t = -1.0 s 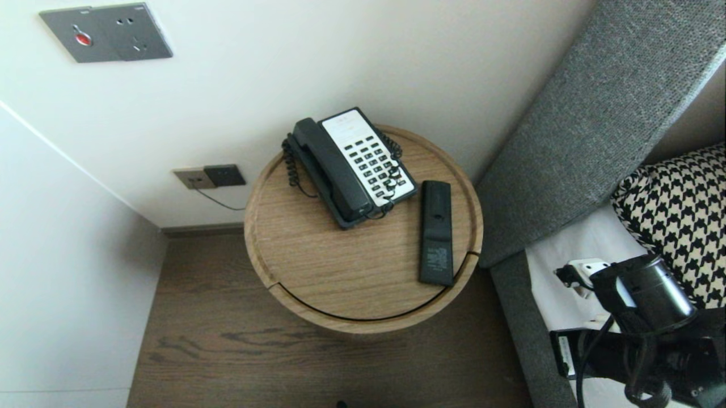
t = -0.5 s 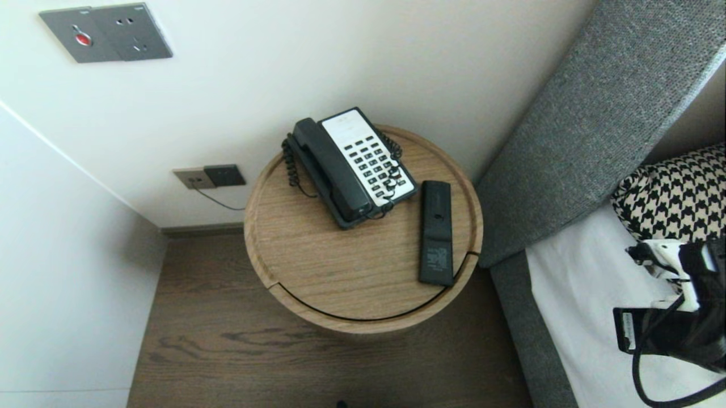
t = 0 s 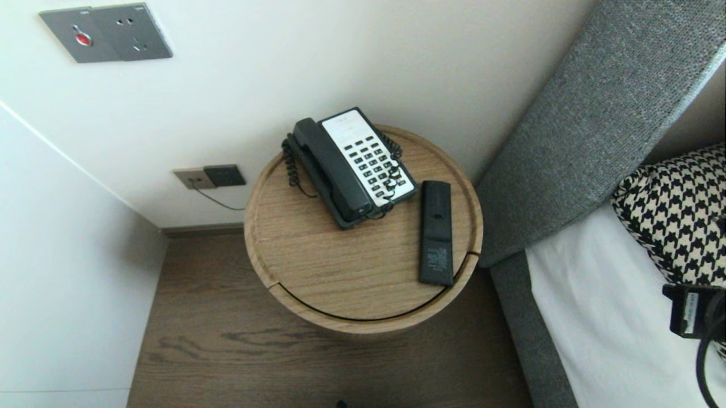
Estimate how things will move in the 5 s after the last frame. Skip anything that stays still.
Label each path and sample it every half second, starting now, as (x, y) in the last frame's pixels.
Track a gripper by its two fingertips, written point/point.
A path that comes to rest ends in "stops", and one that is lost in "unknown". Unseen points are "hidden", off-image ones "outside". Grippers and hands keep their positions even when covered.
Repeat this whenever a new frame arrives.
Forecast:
robot's right gripper: (673, 293)/(676, 293) outside outside outside outside outside outside outside stops

